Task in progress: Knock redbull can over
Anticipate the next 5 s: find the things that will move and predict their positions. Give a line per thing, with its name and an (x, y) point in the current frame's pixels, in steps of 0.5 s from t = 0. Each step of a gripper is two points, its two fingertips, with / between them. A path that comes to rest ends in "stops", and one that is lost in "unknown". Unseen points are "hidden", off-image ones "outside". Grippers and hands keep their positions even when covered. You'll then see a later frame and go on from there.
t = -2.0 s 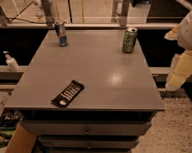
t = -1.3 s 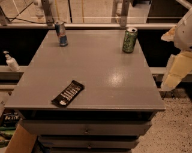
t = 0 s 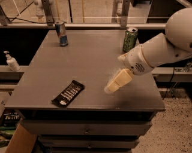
robot gripper with yellow fingers: (107, 91)/(118, 58) (103, 91)/(117, 59) (100, 90)/(115, 60) (95, 86)/(114, 59) (88, 74)/(112, 54) (80, 61)/(106, 46) (68, 46)/(95, 34) (67, 45)/(94, 34) (63, 43)/(91, 32) (61, 43)/(91, 34) (60, 43)/(90, 35)

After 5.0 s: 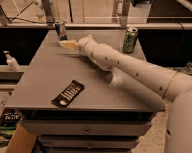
blue and silver Red Bull can: (61, 33) (61, 33) (61, 33) (61, 33) (61, 33) (63, 34) (68, 33) (73, 31) (76, 33) (82, 35) (89, 39)
robot gripper with yellow fingers: (60, 43)/(90, 35) (58, 39)/(87, 30) (54, 36)/(82, 26) (49, 35)/(74, 26) (52, 34)/(61, 27) (57, 34)/(64, 28) (61, 32)/(69, 26) (65, 31)/(75, 25) (68, 33)/(77, 27) (74, 36)/(82, 30) (82, 42)/(88, 35)

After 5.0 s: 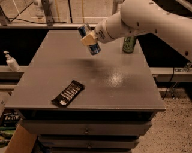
blue and silver Red Bull can: (89, 39) (93, 44) (91, 46) (86, 45) (82, 45) (81, 47) (82, 49) (82, 53) (83, 56) stops
robot gripper with yellow fingers: (82, 42)/(88, 35) (87, 47)/(93, 39) (86, 50)/(92, 41) (83, 50)/(87, 41) (79, 50)/(83, 41) (80, 53)/(83, 43) (80, 55)/(83, 45) (80, 59)/(84, 42) (80, 63)/(85, 38) (85, 59)/(96, 36) (90, 56)/(106, 33)

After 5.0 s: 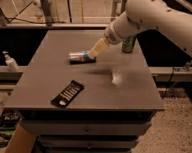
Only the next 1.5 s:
robot gripper with yellow fingers: (90, 56)/(106, 33) (94, 58)/(115, 39) (99, 63)/(124, 47) (100, 63)/(124, 46)

